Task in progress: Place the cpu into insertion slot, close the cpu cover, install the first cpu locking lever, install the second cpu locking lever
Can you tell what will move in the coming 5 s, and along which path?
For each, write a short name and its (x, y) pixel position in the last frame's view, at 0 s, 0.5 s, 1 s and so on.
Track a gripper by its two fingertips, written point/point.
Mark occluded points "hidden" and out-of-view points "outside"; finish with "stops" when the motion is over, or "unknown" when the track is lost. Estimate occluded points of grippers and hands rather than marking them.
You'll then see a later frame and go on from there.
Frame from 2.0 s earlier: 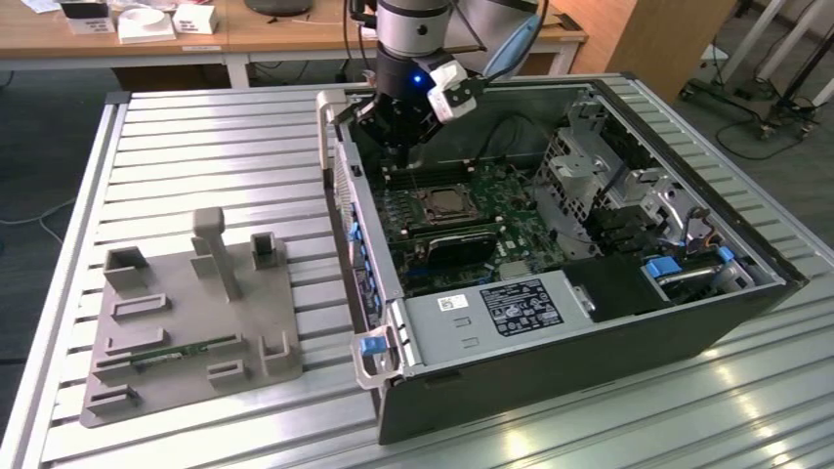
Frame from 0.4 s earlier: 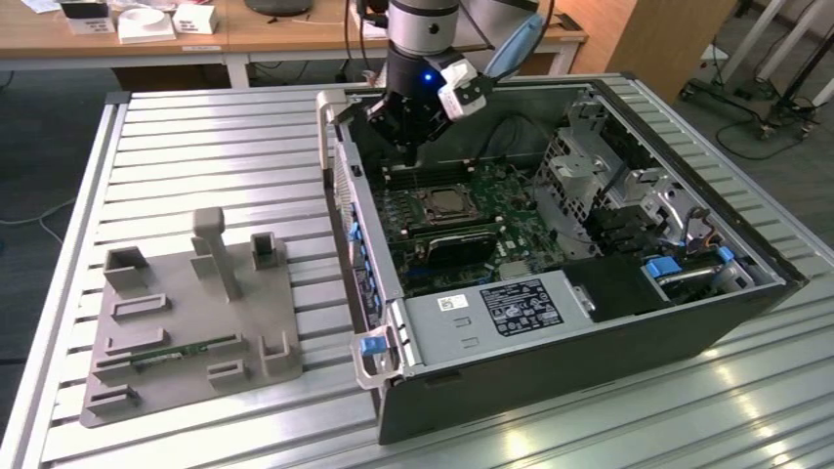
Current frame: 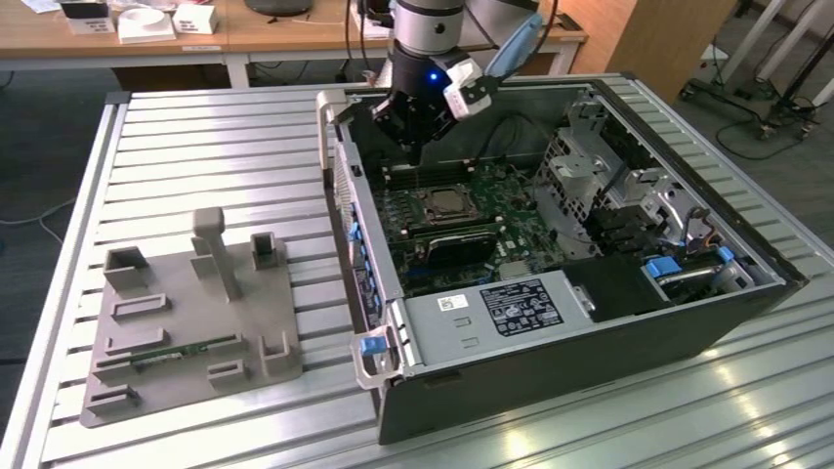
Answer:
first metal CPU locking lever: (418, 176) (420, 176) (433, 177) stops
gripper: (414, 160)/(414, 160) (420, 159)/(420, 159) (423, 159)/(423, 159) (425, 159)/(424, 159) (425, 160)/(425, 160) (426, 161)/(426, 161) (431, 162)/(431, 162) (432, 162)/(431, 162) (432, 164)/(432, 164) stops

